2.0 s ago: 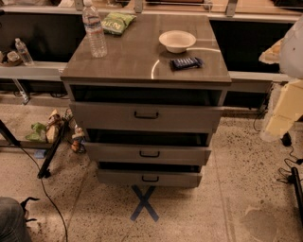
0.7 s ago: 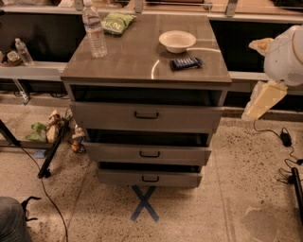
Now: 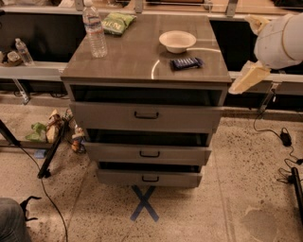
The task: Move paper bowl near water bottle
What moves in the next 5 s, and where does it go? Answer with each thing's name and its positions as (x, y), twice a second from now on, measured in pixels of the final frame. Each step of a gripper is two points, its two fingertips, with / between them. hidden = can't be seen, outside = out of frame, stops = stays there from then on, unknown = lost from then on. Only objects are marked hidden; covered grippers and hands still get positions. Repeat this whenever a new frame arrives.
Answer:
robot gripper: (246, 18)/(231, 92) (246, 16)/(232, 91) (254, 13)/(234, 90) (263, 10)/(238, 90) (271, 9)/(246, 91) (252, 6)/(233, 84) (226, 2)/(215, 70) (212, 0)/(202, 55) (204, 0)/(192, 44) (203, 0)/(194, 52) (196, 4)/(191, 53)

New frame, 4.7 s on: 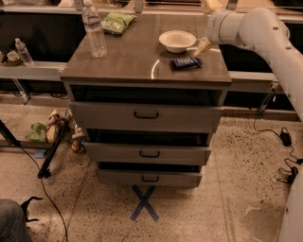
white paper bowl: (178, 41) (178, 41) (178, 41) (178, 41) (178, 41) (178, 41) (178, 41) (177, 41) (175, 41) (169, 40) (153, 38)
robot gripper: (203, 0)/(194, 55) (192, 6)/(189, 51) (185, 13)/(185, 48) (181, 20)/(182, 47) (182, 22)/(184, 49) (182, 24)/(185, 50) (181, 28)/(183, 51) (180, 35)/(181, 50) (179, 42)/(179, 48) (175, 42)/(175, 48) (161, 40)/(161, 46)

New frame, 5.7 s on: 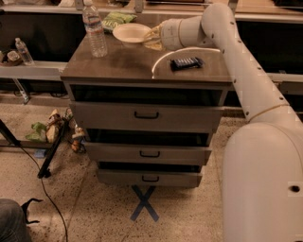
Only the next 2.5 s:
white paper bowl: (133, 35) (129, 42) (125, 49) (123, 54) stops
robot gripper: (143, 37)/(143, 43) (140, 44)/(140, 50) (136, 51)/(136, 57) (133, 50)/(135, 65) (127, 30)/(136, 73) (146, 14)/(156, 70)

